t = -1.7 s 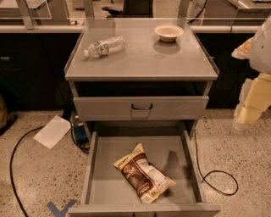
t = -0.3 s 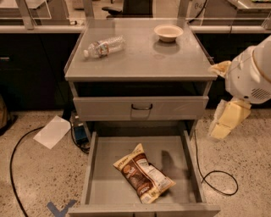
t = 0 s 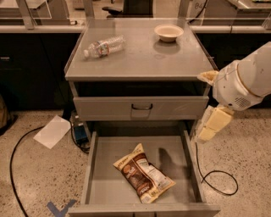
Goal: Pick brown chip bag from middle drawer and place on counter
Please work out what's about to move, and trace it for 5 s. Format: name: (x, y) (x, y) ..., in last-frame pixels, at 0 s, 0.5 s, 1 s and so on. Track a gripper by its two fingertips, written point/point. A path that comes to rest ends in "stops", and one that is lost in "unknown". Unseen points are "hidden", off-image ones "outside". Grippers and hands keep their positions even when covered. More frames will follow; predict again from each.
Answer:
robot gripper: (199, 141)/(198, 77) (194, 144)/(192, 81) (184, 154)/(184, 94) (174, 165)/(177, 110) (168, 173)/(174, 120) (164, 176)/(170, 125) (154, 182)/(160, 135) (145, 187)/(152, 143) (141, 190)/(150, 149) (137, 193)/(147, 155) (135, 195)/(145, 159)

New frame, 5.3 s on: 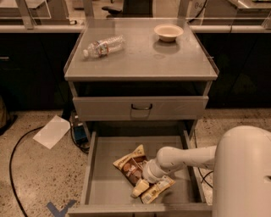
brown chip bag: (144, 175) (144, 175) (144, 174) (142, 173) (136, 169) (135, 155) (135, 147) (136, 118) (137, 100) (137, 92) (139, 68)
robot gripper: (133, 196)/(145, 162) (134, 190)/(144, 165) (135, 186)/(143, 165) (135, 181)/(141, 164) (131, 175)/(137, 159) (130, 161)/(137, 145) (129, 153)/(136, 135) (131, 124)/(139, 106) (132, 106)/(140, 87) (133, 97)/(141, 78) (134, 73)/(143, 52)

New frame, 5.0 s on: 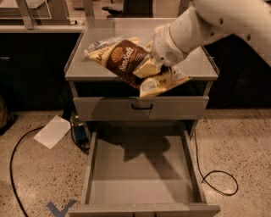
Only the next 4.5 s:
brown chip bag: (139, 68) (139, 53) (140, 49) (140, 51) (140, 52) (142, 50) (143, 50) stops
robot gripper: (134, 73)/(143, 52) (135, 59)/(143, 38) (135, 55)/(143, 35) (135, 56)/(143, 38) (135, 56)/(143, 39) (137, 53)/(145, 36) (138, 53)/(146, 36) (138, 55)/(146, 36) (138, 62)/(147, 34) (138, 66)/(148, 33)

